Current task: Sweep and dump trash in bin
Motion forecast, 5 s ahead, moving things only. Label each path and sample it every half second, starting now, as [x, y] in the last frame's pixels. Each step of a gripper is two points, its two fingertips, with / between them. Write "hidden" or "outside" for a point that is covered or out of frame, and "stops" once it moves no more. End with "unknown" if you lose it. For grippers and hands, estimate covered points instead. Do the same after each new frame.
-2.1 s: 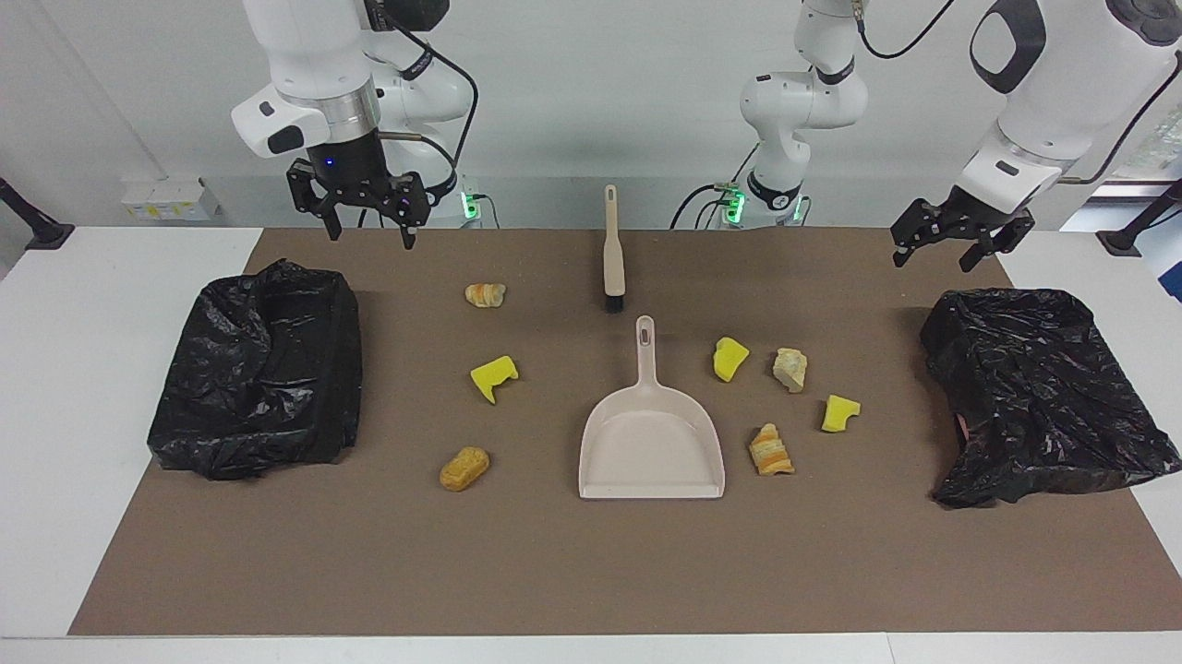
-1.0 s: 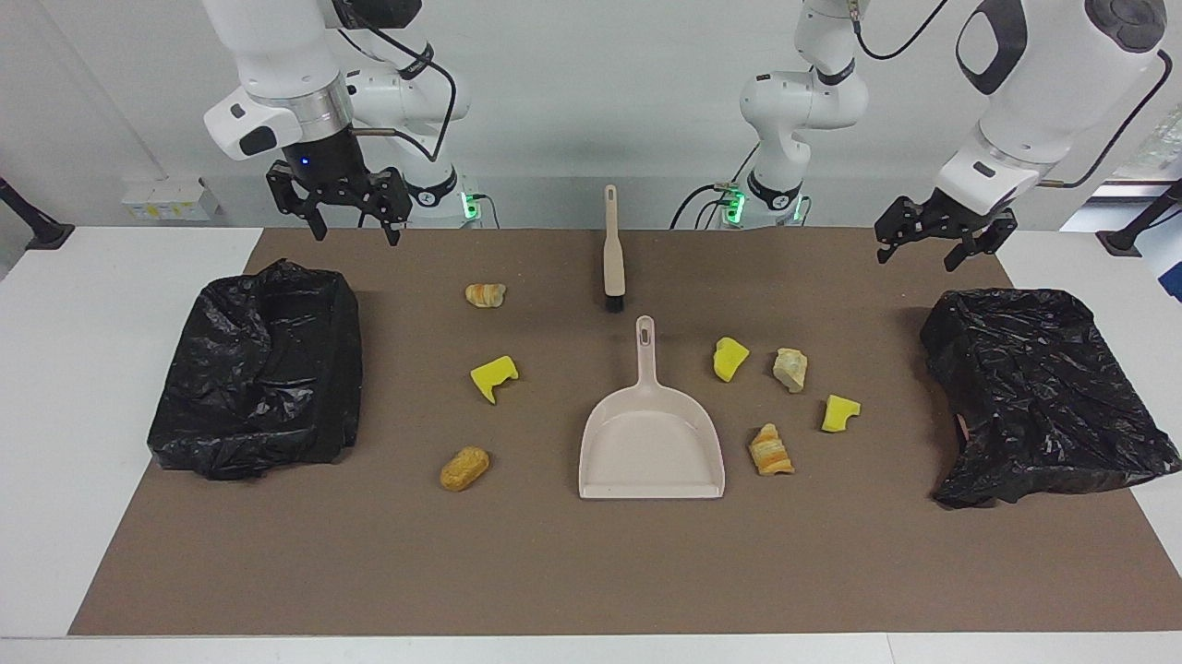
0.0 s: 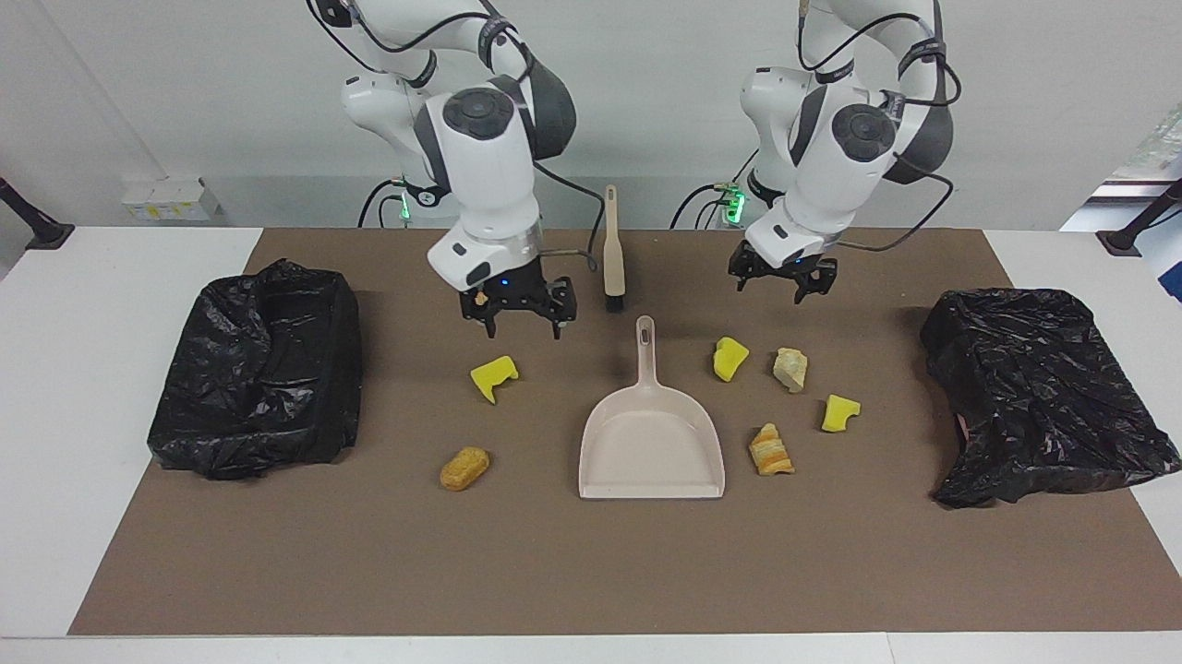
beige dustpan: [650, 430] [650, 430] [650, 430] [650, 430] [650, 430] [652, 431] [657, 436] [648, 437] [636, 418] [630, 402] [623, 397]
robot's left gripper: [741, 289]/[793, 300] [690, 294]/[736, 306] [657, 260]/[701, 271] [610, 229]/[652, 239] [595, 220]/[636, 227] [599, 224]/[633, 229] [603, 225]/[624, 228] [610, 231]/[621, 233] stops
robot's right gripper: [496, 335]/[556, 336] [582, 348]/[637, 349] [607, 351]/[658, 351] [617, 350]/[666, 349] [625, 350]/[669, 349] [638, 353]/[654, 353] [622, 363]/[638, 358] [567, 383]/[579, 371] [543, 387]/[550, 372] [549, 390]/[551, 374] [539, 393]/[540, 377]

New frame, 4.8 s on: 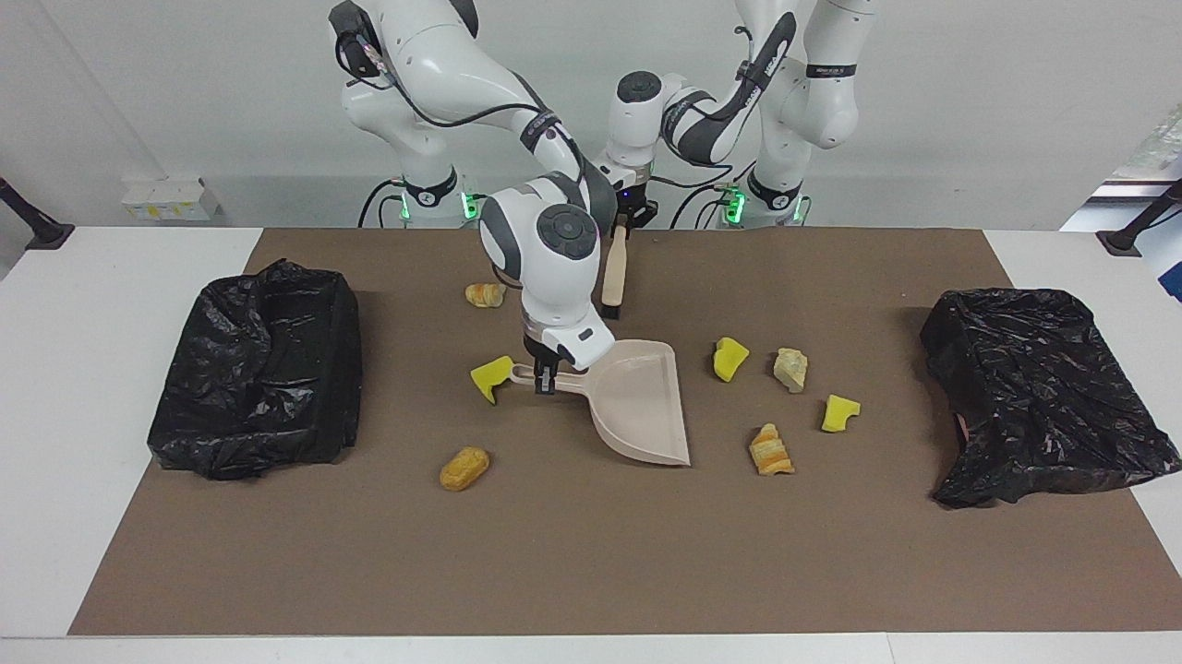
beige hand brush: [615, 262] [619, 266] [650, 281] [724, 308] [809, 329] [850, 350] [808, 368] [724, 359] [659, 355] [700, 374] [778, 413]
yellow and green sponge piece: [730, 358] [730, 358] [730, 358] [730, 358] [730, 358] [730, 358] [719, 359] [654, 366] [600, 372] stops
pale bread chunk: [790, 369] [790, 369] [790, 369] [790, 369] [790, 369] [790, 369] [775, 369] [694, 372] [627, 375] stops
small yellow sponge piece: [840, 413] [840, 413] [840, 413] [840, 413] [840, 413] [840, 413] [804, 423] [749, 430] [704, 435] stops
striped croissant piece: [770, 450] [770, 450] [770, 450] [770, 450] [770, 450] [770, 450] [768, 452] [756, 462] [746, 470] stops
robot's left gripper: [610, 236]/[623, 238] [612, 239]/[623, 240] [635, 247]/[647, 247] [689, 263]/[701, 261] [775, 297]/[786, 291] [831, 315]/[843, 311] [776, 341]/[788, 338] [694, 327]/[706, 326] [630, 315]/[643, 316] [679, 334]/[691, 333] [764, 369]/[778, 369]

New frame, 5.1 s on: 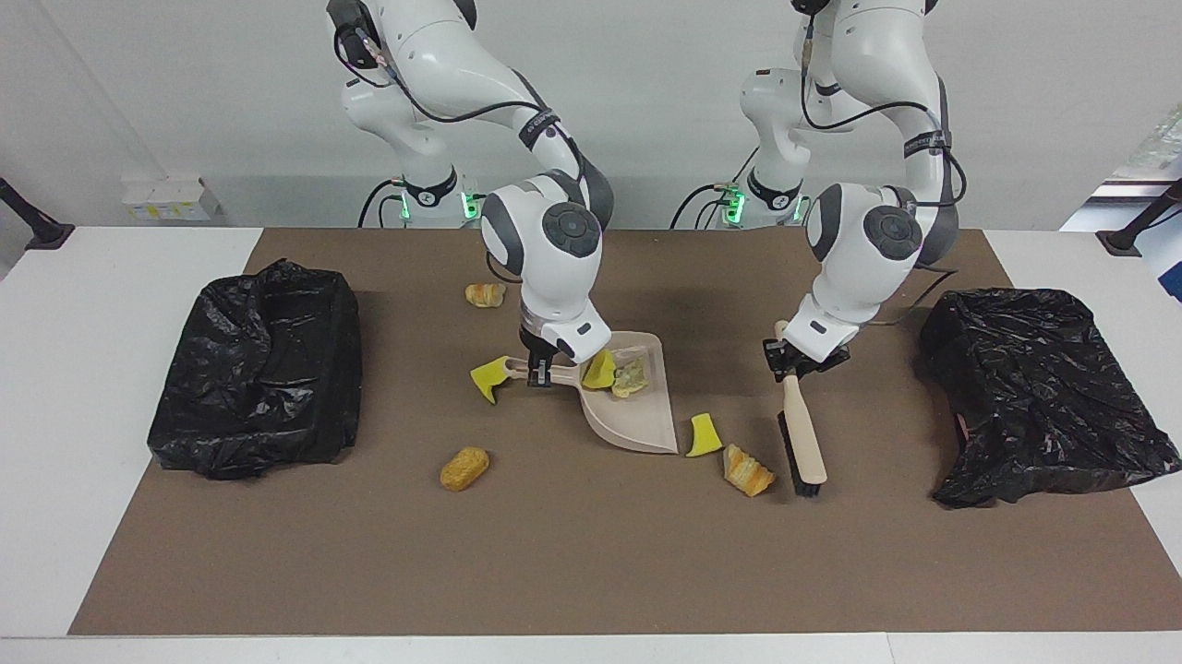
beige dustpan: [615, 389] [615, 389] [615, 389] [615, 389] [613, 387] [611, 382] [609, 380] [607, 379] [600, 385] [590, 392] [581, 397]
beige hand brush: [798, 422] [759, 417] [680, 374] [698, 374] [727, 352] [702, 320] [681, 327] [669, 335] [697, 350] [682, 347] [643, 336]
yellow and green sponge piece: [600, 371] [600, 371] [595, 373] [595, 373] [593, 373] [589, 369] [588, 369] [586, 369] [581, 371] [573, 375] [563, 379]
pale bread chunk: [630, 378] [630, 378] [621, 373] [622, 371] [620, 369] [615, 365] [614, 363] [612, 362] [606, 366] [597, 374] [587, 385]
small yellow sponge piece: [704, 435] [687, 426] [669, 343] [669, 343] [669, 343] [665, 343] [653, 354] [644, 365] [653, 372] [645, 379] [623, 386]
striped croissant piece: [746, 470] [718, 452] [652, 378] [652, 380] [650, 378] [646, 373] [640, 386] [634, 398] [625, 405] [615, 413] [606, 425]
robot's left gripper: [778, 378]/[792, 378] [761, 376]/[775, 379] [695, 336]/[707, 341] [692, 333]/[706, 334] [710, 311]/[724, 310] [667, 289]/[679, 285] [624, 298]/[635, 295] [636, 310]/[646, 306] [664, 323]/[674, 319] [653, 317]/[665, 314] [615, 301]/[627, 300]
robot's right gripper: [534, 385]/[534, 370] [534, 385]/[534, 370] [534, 385]/[534, 370] [534, 385]/[534, 370] [533, 389]/[532, 373] [530, 389]/[528, 374] [529, 387]/[527, 373] [528, 388]/[526, 373] [517, 391]/[516, 376] [505, 393]/[506, 377] [494, 397]/[496, 381]

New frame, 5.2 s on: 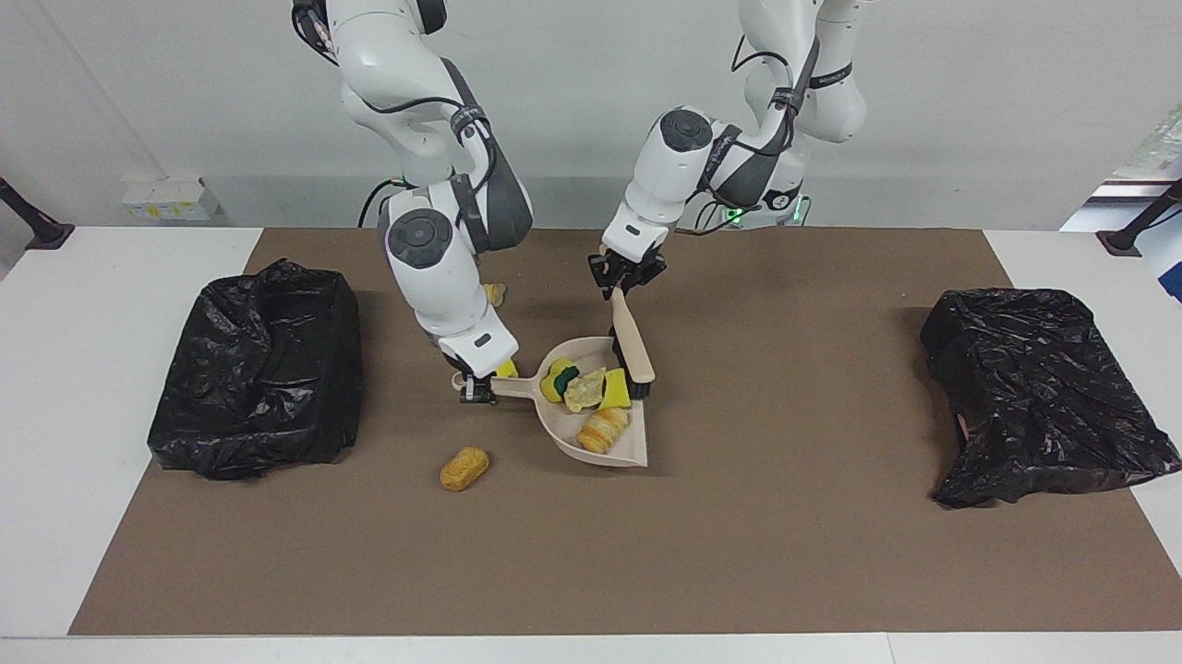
beige dustpan: [578, 398] [568, 412] [537, 410] [446, 383] [318, 336] [256, 332] [228, 329] [212, 312] [193, 284] [176, 256] [214, 280]
beige hand brush: [628, 332] [651, 339] [648, 321] [620, 293] [611, 287] stops
yellow and green sponge piece: [560, 380] [552, 388] [520, 388] [430, 366] [303, 324] [240, 316] [218, 307] [239, 296] [260, 290] stops
pale bread chunk: [584, 389] [577, 401] [546, 399] [456, 373] [329, 327] [267, 321] [247, 319] [278, 313] [294, 305] stops
small yellow sponge piece: [615, 389] [608, 403] [578, 400] [489, 370] [362, 323] [299, 320] [282, 323] [307, 326] [315, 315] stops
striped croissant piece: [602, 430] [588, 447] [558, 446] [469, 416] [338, 365] [271, 359] [251, 360] [261, 348] [270, 335] [281, 358] [281, 360]
robot's left gripper: [606, 298]/[618, 297] [640, 310]/[653, 308] [630, 290]/[643, 288] [597, 258]/[608, 256] [603, 274]/[639, 267] [660, 315]/[704, 309] [733, 363]/[781, 359] [806, 369]/[858, 369] [857, 326]/[912, 330] [883, 288]/[944, 291] [881, 286]/[942, 290]
robot's right gripper: [489, 399]/[491, 383] [479, 403]/[484, 386] [457, 409]/[462, 391] [358, 397]/[362, 380] [221, 347]/[227, 331] [151, 329]/[158, 314] [111, 312]/[117, 296] [104, 292]/[108, 274] [92, 262]/[94, 243] [62, 219]/[67, 200] [112, 236]/[120, 218]

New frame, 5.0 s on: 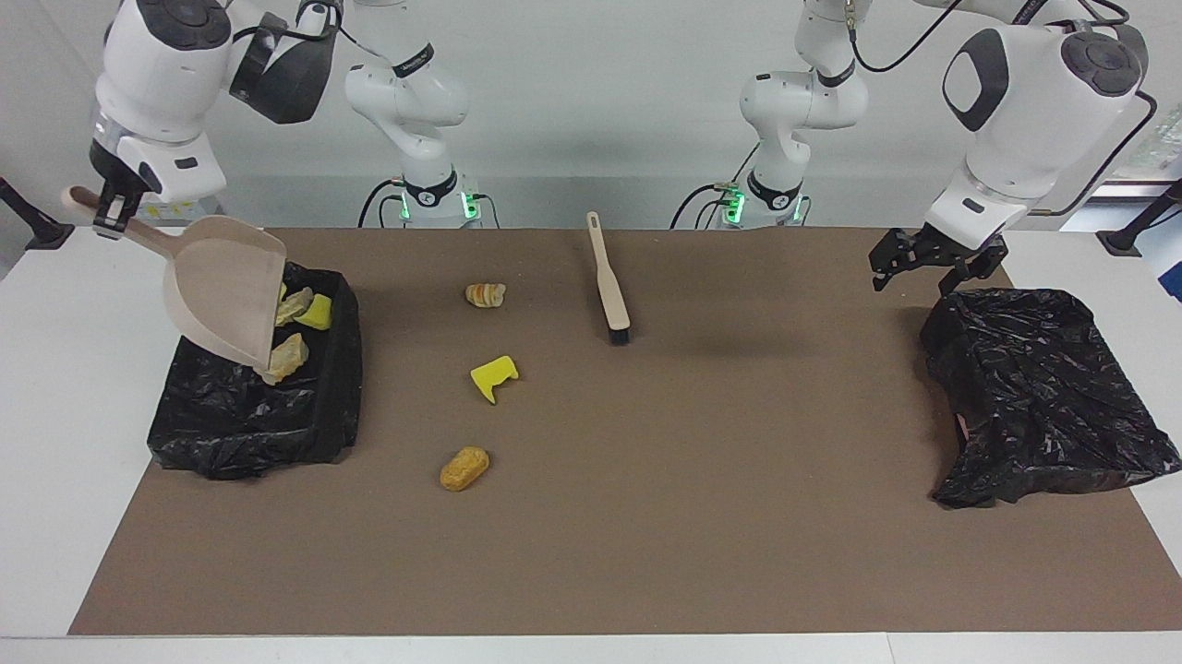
beige dustpan: [211, 278] [326, 340] [438, 423] [531, 492] [611, 531] [646, 510] [641, 491] [638, 480] stops
robot's left gripper: [881, 286]/[942, 290] [880, 285]/[941, 289] [880, 284]/[942, 288] [879, 284]/[941, 288] [877, 280]/[939, 284] [874, 279]/[935, 283] [856, 277]/[918, 283] [843, 290]/[905, 298] [811, 327]/[872, 338] [732, 375]/[789, 385] [664, 393]/[718, 398]
robot's right gripper: [109, 235]/[116, 217] [227, 264]/[244, 252] [372, 322]/[393, 314] [502, 385]/[523, 382] [593, 431]/[613, 430] [633, 410]/[652, 410] [626, 398]/[645, 397] [623, 385]/[648, 384] [610, 376]/[657, 375] [581, 289]/[635, 288] [579, 240]/[626, 236]

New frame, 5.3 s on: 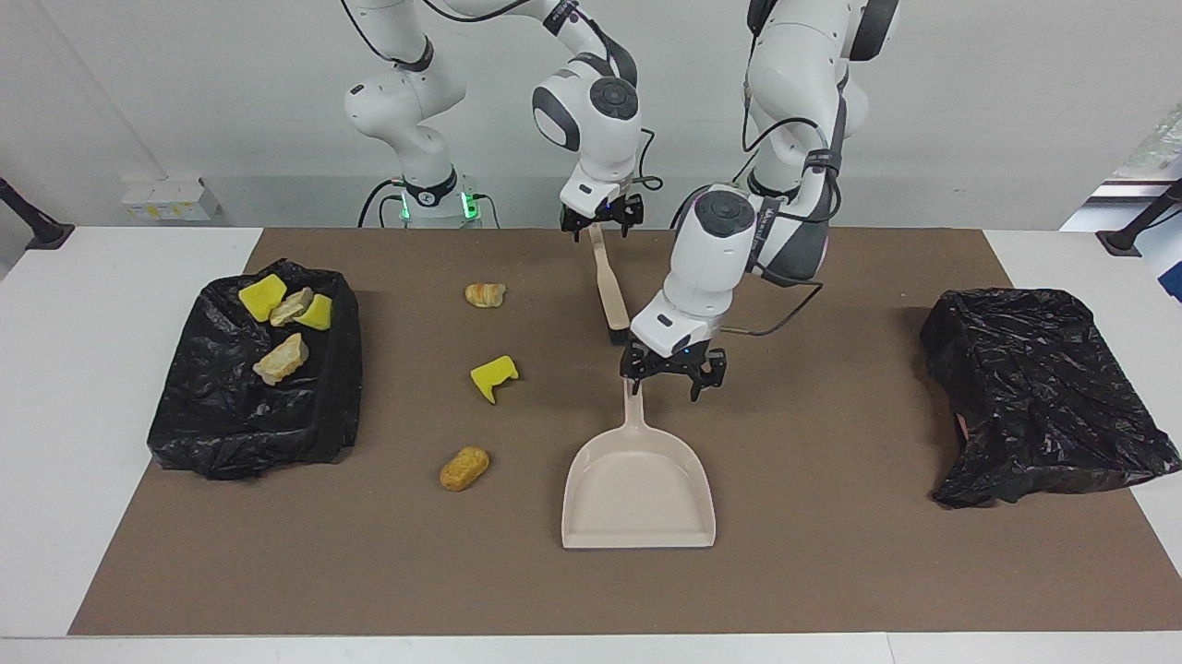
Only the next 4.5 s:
beige dustpan: [637, 480] [635, 480] [644, 484] [684, 479] [742, 444] [769, 407] [755, 388] [700, 372] [652, 372] [632, 367]
beige hand brush: [609, 286] [609, 286] [610, 285] [590, 278] [534, 265] [493, 254] [489, 255] [493, 287] [493, 324] [515, 330]
small pastry piece: [486, 295] [486, 295] [486, 295] [486, 295] [486, 295] [486, 295] [486, 295] [489, 319] [498, 359] [528, 367]
notched yellow sponge piece: [493, 376] [493, 376] [493, 376] [493, 376] [493, 376] [493, 376] [493, 376] [493, 376] [503, 384] [539, 391]
robot's left gripper: [636, 392]/[690, 398] [609, 394]/[654, 399] [633, 404]/[651, 405] [692, 398]/[710, 402] [797, 363]/[814, 373] [832, 343]/[845, 356] [811, 330]/[824, 342] [757, 322]/[766, 335] [713, 337]/[720, 350] [696, 332]/[702, 345]
robot's right gripper: [578, 240]/[622, 235] [581, 242]/[617, 237] [597, 241]/[610, 239] [592, 237]/[604, 236] [549, 213]/[561, 218] [523, 215]/[533, 223] [527, 212]/[536, 220] [526, 241]/[536, 247] [512, 277]/[523, 281] [525, 276]/[538, 276]

